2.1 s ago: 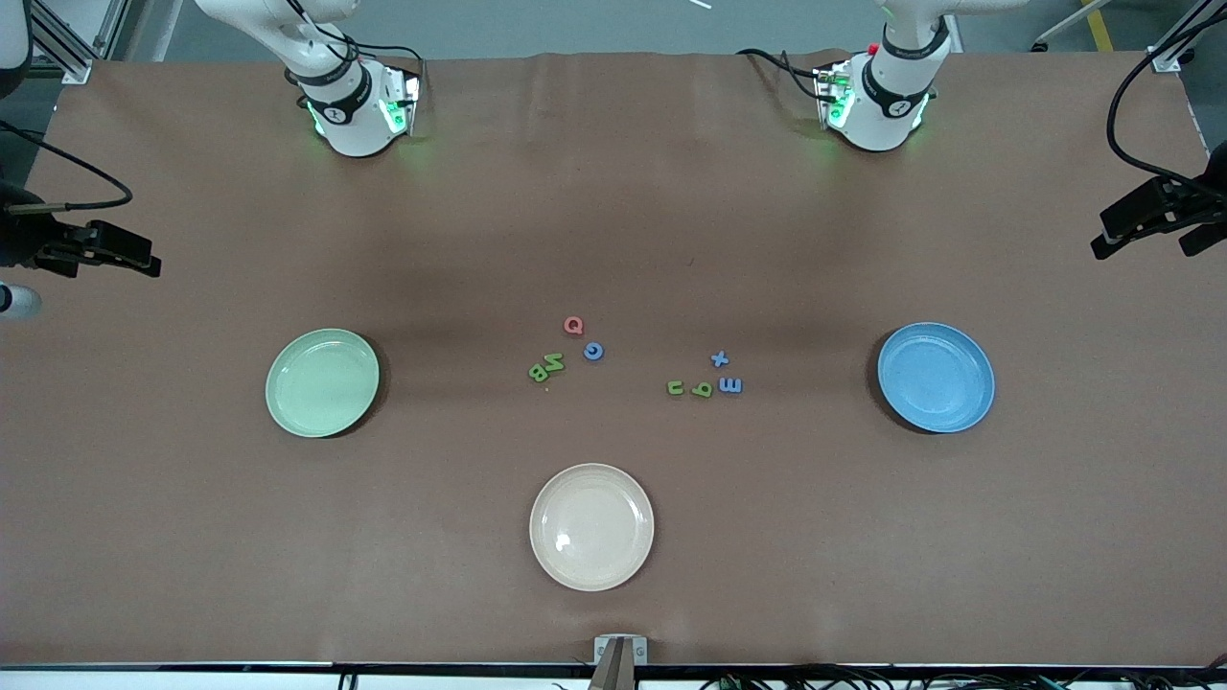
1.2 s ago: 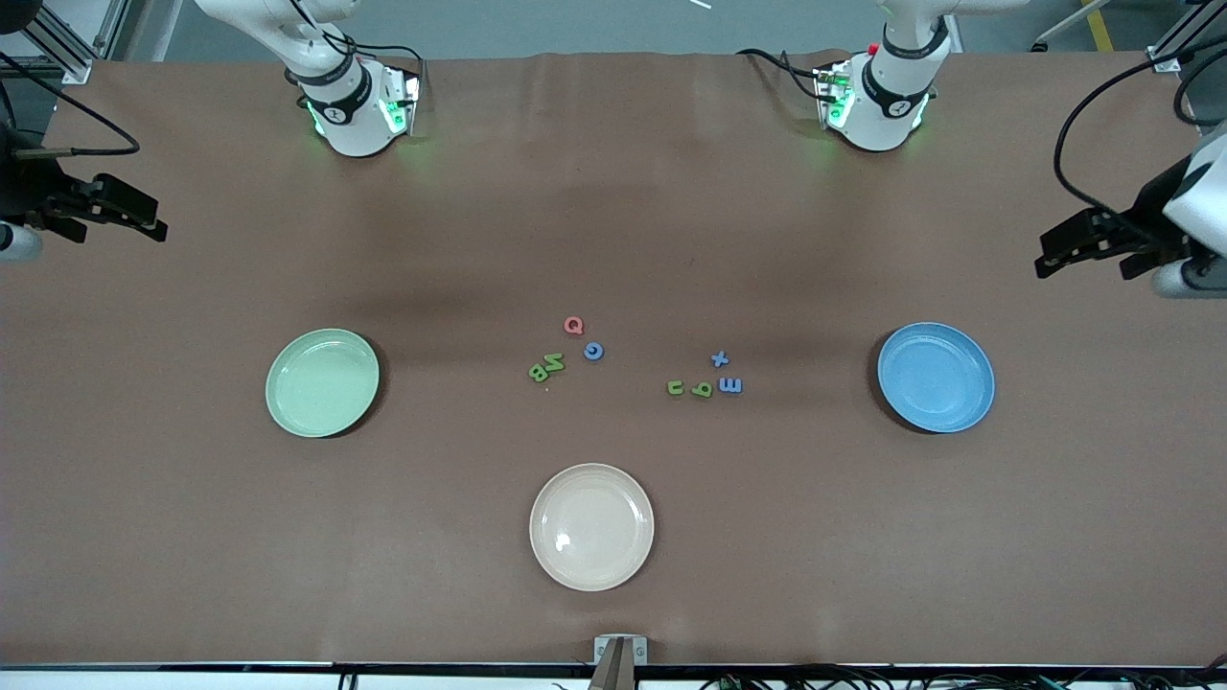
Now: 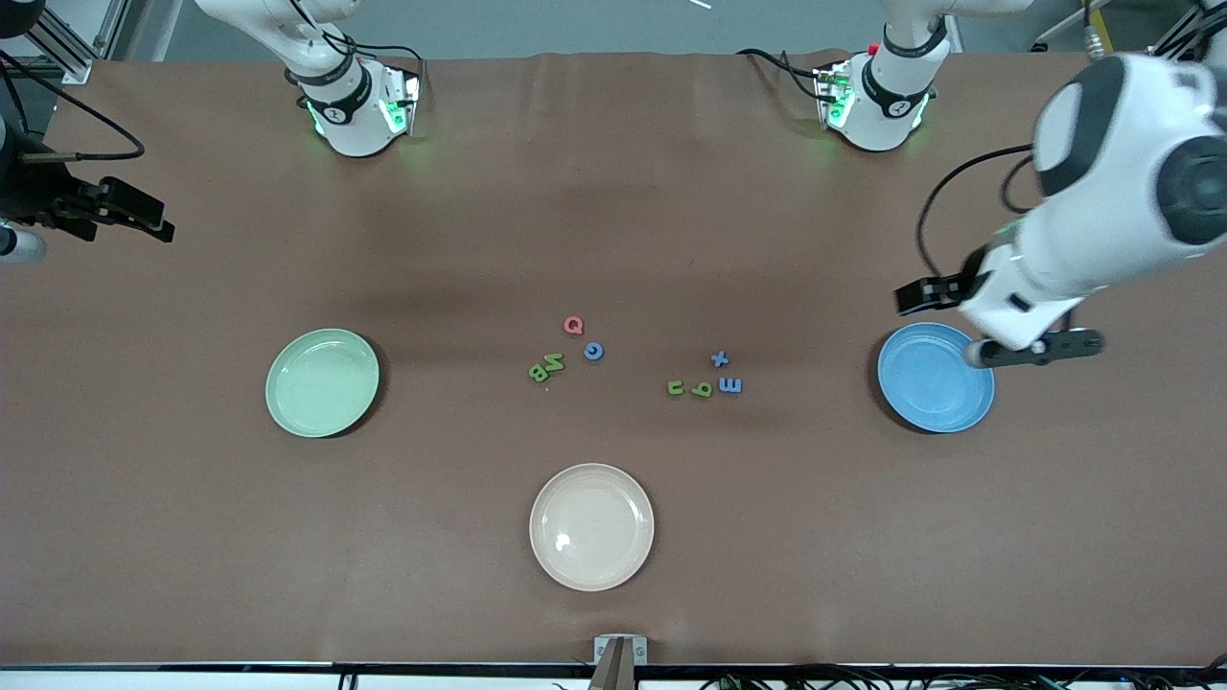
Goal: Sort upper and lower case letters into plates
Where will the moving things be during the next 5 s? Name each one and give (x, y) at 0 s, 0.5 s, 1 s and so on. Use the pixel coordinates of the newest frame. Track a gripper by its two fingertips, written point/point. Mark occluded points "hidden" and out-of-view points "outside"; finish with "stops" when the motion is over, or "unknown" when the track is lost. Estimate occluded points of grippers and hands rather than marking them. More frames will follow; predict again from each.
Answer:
robot's left gripper: (907, 309)/(974, 301) (783, 341)/(838, 324) (719, 350)/(766, 331) (711, 354)/(757, 336) (703, 355)/(742, 344) (704, 366)/(744, 357) (696, 371)/(735, 363) (698, 370)/(735, 363) (702, 371)/(733, 365) stops

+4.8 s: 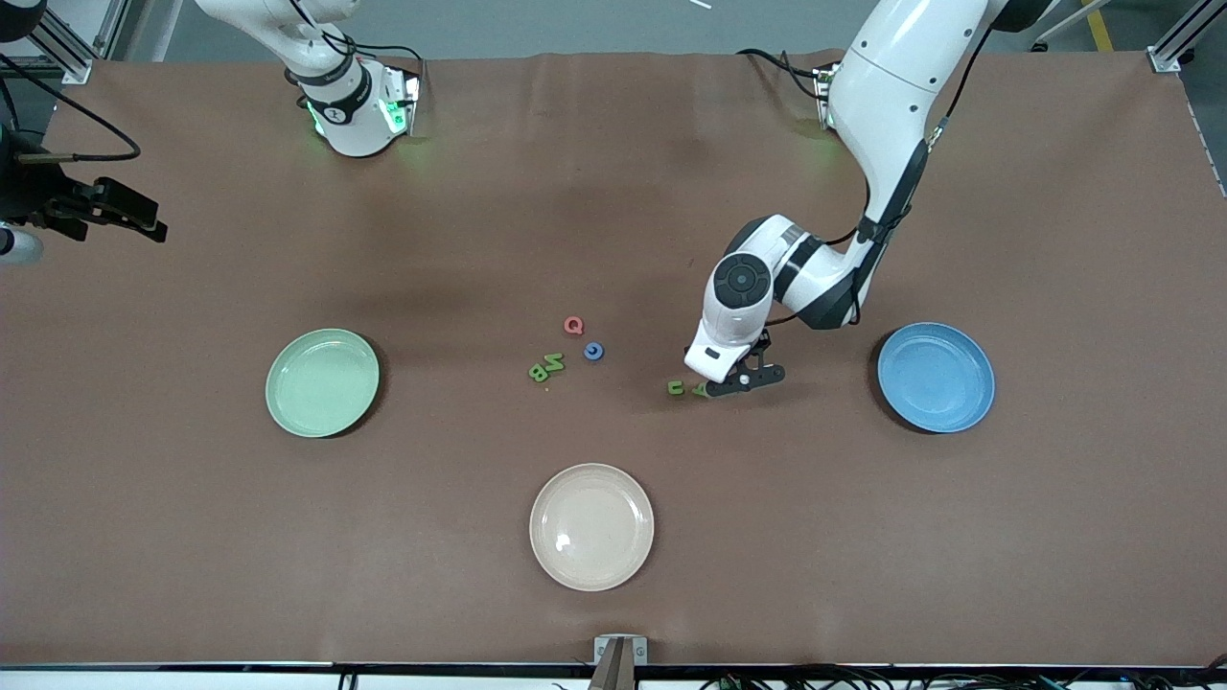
robot's left gripper: (708, 366)/(736, 360) (712, 364)/(731, 360) (716, 362)/(729, 358) (753, 353)/(768, 349) (899, 338)/(916, 338) (956, 334)/(973, 337) (934, 348)/(948, 352) (933, 353)/(948, 357) (932, 354)/(947, 358) (926, 351)/(970, 362) (887, 354)/(943, 362)
robot's right gripper: (89, 234)/(162, 235) (89, 234)/(162, 235) (89, 234)/(162, 235) (90, 234)/(163, 235) (89, 236)/(162, 237) (79, 243)/(153, 241) (78, 243)/(152, 241) (79, 243)/(153, 242) (80, 243)/(154, 242) (80, 241)/(154, 240) (112, 282)/(181, 281)

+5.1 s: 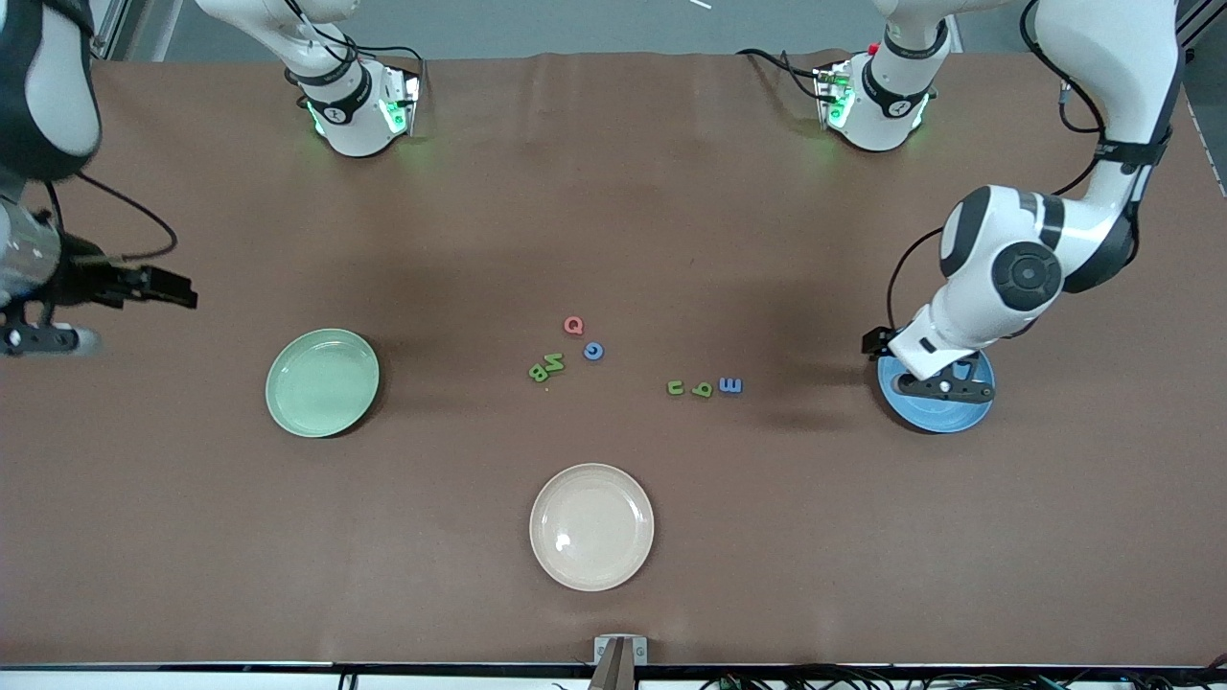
robot's left gripper: (874, 357)/(929, 363) (787, 379)/(840, 379) (738, 388)/(790, 389) (721, 389)/(772, 390) (711, 390)/(760, 389) (713, 388)/(761, 386) (713, 387)/(761, 384) stops
robot's right gripper: (125, 302)/(193, 302) (240, 358)/(295, 374) (400, 345)/(441, 379) (460, 357)/(495, 393) (503, 355)/(535, 387) (519, 356)/(546, 381) (524, 360)/(547, 381) (529, 365)/(542, 377) (472, 376)/(487, 386) (332, 368)/(349, 374) (318, 362)/(334, 367)

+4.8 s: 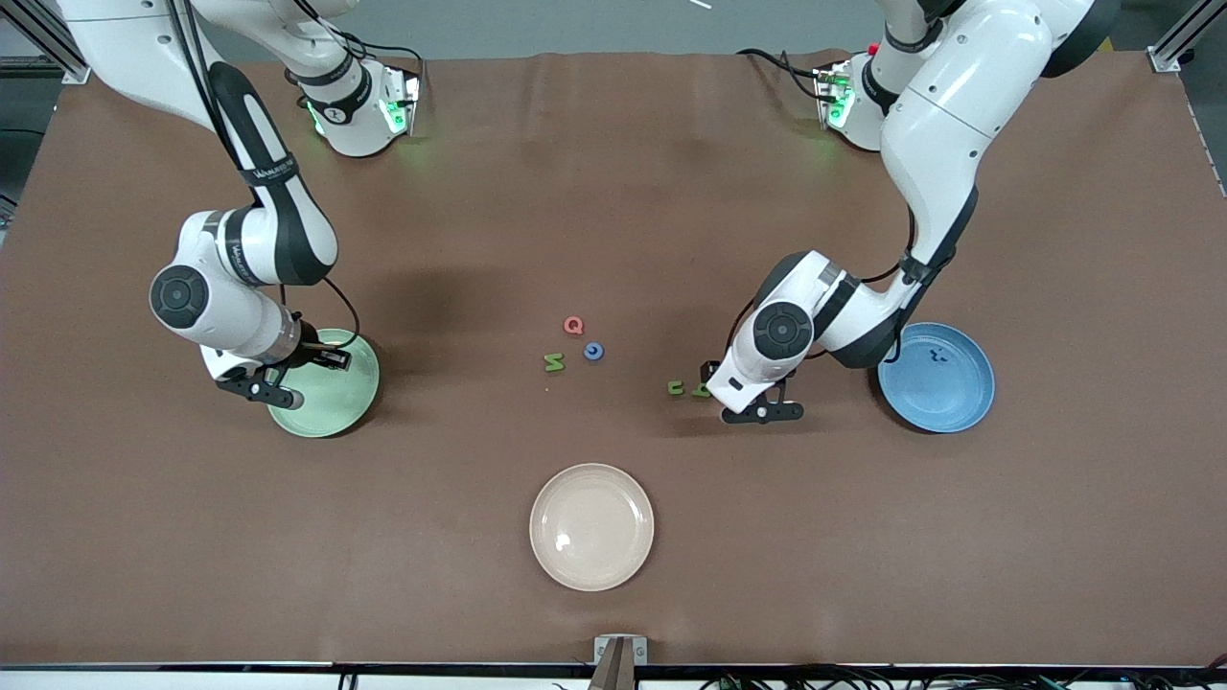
green letter N: (554, 362) (554, 362) (554, 362) (554, 362) (554, 362) (554, 362) hidden hidden hidden hidden (357, 374)
robot's left gripper: (717, 379)/(765, 375) (715, 382)/(764, 379) (717, 387)/(766, 386) (716, 387)/(765, 386) (715, 388)/(761, 387) (718, 389)/(754, 388) (721, 391)/(745, 390) (721, 393)/(742, 392) (756, 398)/(778, 397) (840, 385)/(863, 387) (889, 376)/(911, 379)
robot's right gripper: (327, 360)/(344, 365) (309, 359)/(336, 365) (378, 356)/(421, 376) (481, 345)/(516, 376) (527, 348)/(557, 381) (545, 358)/(560, 376) (517, 363)/(529, 374) (384, 366)/(400, 373) (355, 370)/(370, 375) (335, 370)/(363, 379) (387, 354)/(427, 376)

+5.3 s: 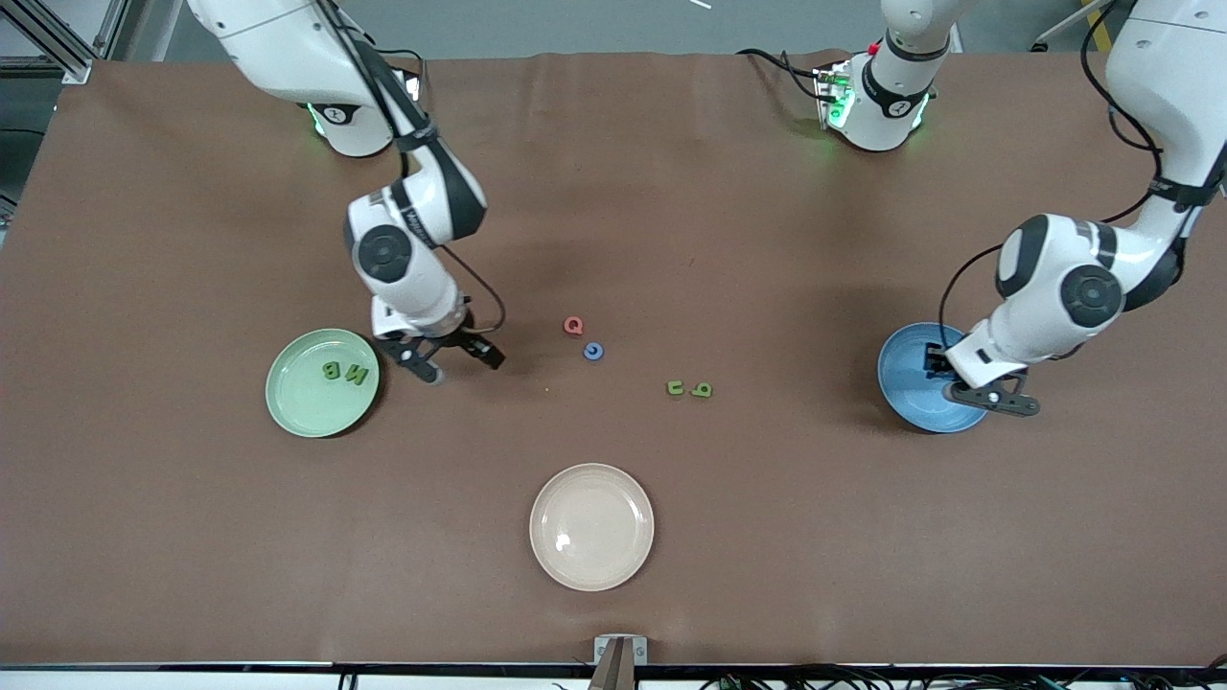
red letter Q: (573, 326) (573, 326) (573, 326) (573, 326) (573, 326) hidden hidden hidden (313, 374) stops
robot's left gripper: (931, 375)/(953, 380) (944, 380)/(965, 386) (941, 387)/(962, 394) (937, 388)/(959, 395) (924, 385)/(975, 402) (866, 382)/(918, 393) (778, 372)/(831, 374) (711, 376)/(762, 373) (696, 388)/(746, 384) (689, 390)/(739, 387) (687, 392)/(735, 389)
robot's right gripper: (456, 336)/(494, 362) (514, 328)/(548, 358) (538, 321)/(569, 350) (555, 310)/(584, 338) (566, 314)/(582, 329) (500, 334)/(518, 347) (364, 353)/(386, 362) (300, 361)/(322, 366) (290, 359)/(322, 366) (348, 348)/(394, 366) (478, 326)/(516, 357)

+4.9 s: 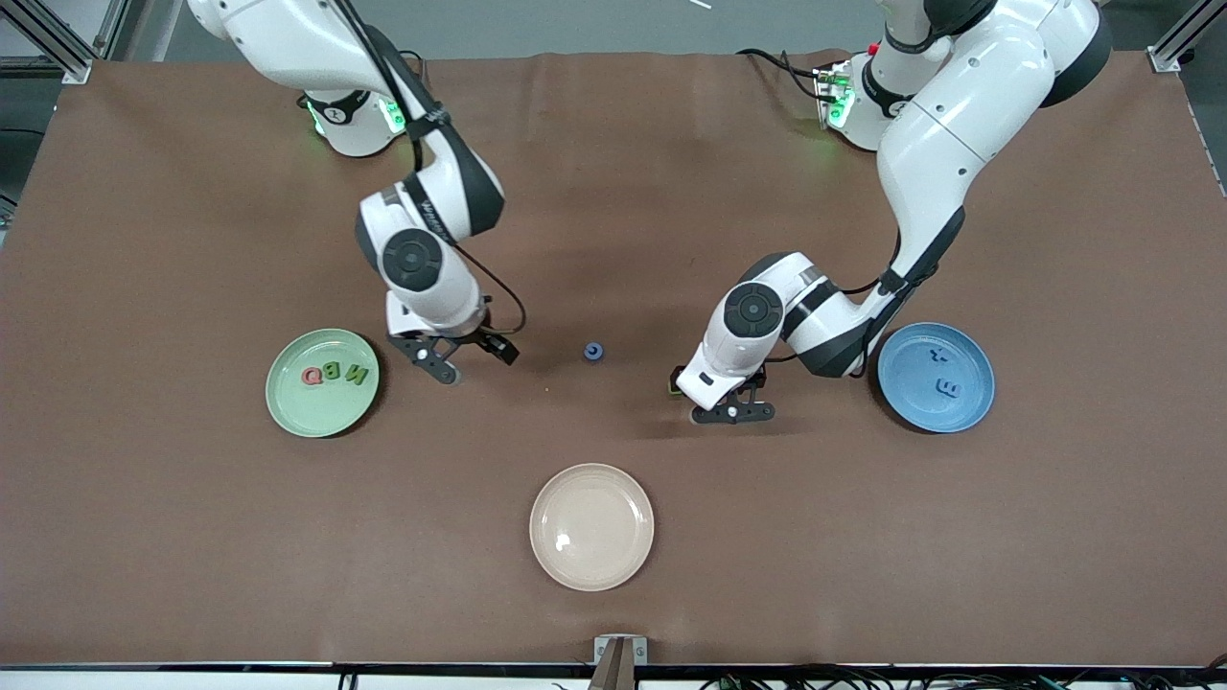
blue letter G: (594, 351) (594, 351) (594, 351) (594, 351) hidden hidden hidden hidden hidden (309, 404) (309, 404)
robot's left gripper: (687, 392)/(736, 389) (688, 392)/(737, 390) (685, 389)/(733, 387) (695, 394)/(725, 393) (700, 398)/(719, 397) (709, 403)/(725, 401) (766, 398)/(783, 398) (861, 367)/(878, 366) (923, 359)/(940, 360) (920, 361)/(937, 363) (913, 362)/(930, 365)
robot's right gripper: (462, 326)/(502, 355) (531, 333)/(561, 370) (560, 332)/(585, 371) (577, 324)/(601, 359) (582, 342)/(592, 356) (504, 358)/(516, 371) (374, 361)/(389, 370) (328, 367)/(344, 374) (318, 366)/(336, 375) (300, 360)/(343, 380) (301, 361)/(344, 380)

